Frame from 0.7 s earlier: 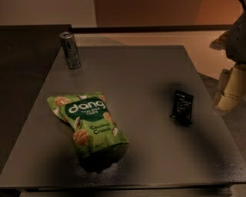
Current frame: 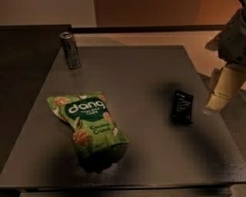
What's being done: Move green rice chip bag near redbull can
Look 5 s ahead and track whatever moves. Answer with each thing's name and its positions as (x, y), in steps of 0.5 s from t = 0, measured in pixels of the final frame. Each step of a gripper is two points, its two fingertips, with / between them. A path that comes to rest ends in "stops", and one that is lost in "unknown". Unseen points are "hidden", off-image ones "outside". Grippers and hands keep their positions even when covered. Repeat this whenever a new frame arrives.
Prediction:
green rice chip bag: (89, 122) (89, 122) (89, 122) (89, 122) (89, 122) (89, 122) (89, 122) (89, 122) (90, 120) (94, 115) (105, 98)
robot gripper with beige fingers: (208, 113)/(206, 47) (176, 114)/(184, 55) (145, 115)/(163, 63) (123, 121)/(141, 75) (104, 129)/(121, 85) (94, 134)/(112, 91) (85, 139)/(102, 97) (80, 142)/(95, 104) (84, 139)/(94, 115) (91, 131)/(96, 118) (104, 110)/(108, 101)

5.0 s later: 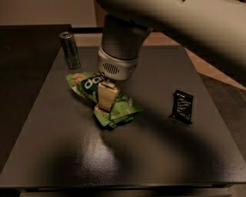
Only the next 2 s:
green rice chip bag: (105, 98) (109, 79) (112, 68) (113, 63) (110, 65)
robot gripper with beige fingers: (104, 110)/(108, 101) (110, 91)/(114, 83) (113, 78)/(117, 71) (114, 72)/(117, 65) (111, 72)/(115, 65)

